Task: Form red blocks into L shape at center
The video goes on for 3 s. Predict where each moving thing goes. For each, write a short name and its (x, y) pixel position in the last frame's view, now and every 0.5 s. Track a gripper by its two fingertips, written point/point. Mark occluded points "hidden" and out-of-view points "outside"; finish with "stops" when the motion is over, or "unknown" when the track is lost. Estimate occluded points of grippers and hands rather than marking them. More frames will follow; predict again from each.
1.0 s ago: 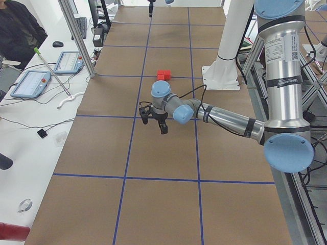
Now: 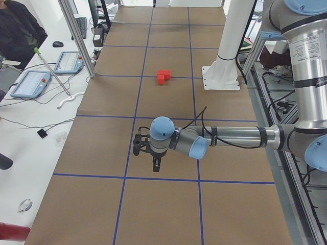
robot's left gripper: (156, 168)/(157, 150) (154, 170)/(156, 152) (153, 169)/(154, 151) (152, 168)/(154, 150) (152, 168)/(154, 150) (152, 176)/(153, 158) (148, 181)/(149, 163)
robot's right gripper: (155, 8)/(155, 4) (155, 8)/(156, 5) (156, 8)/(156, 5) (160, 8)/(160, 5) (162, 7)/(162, 4) stops

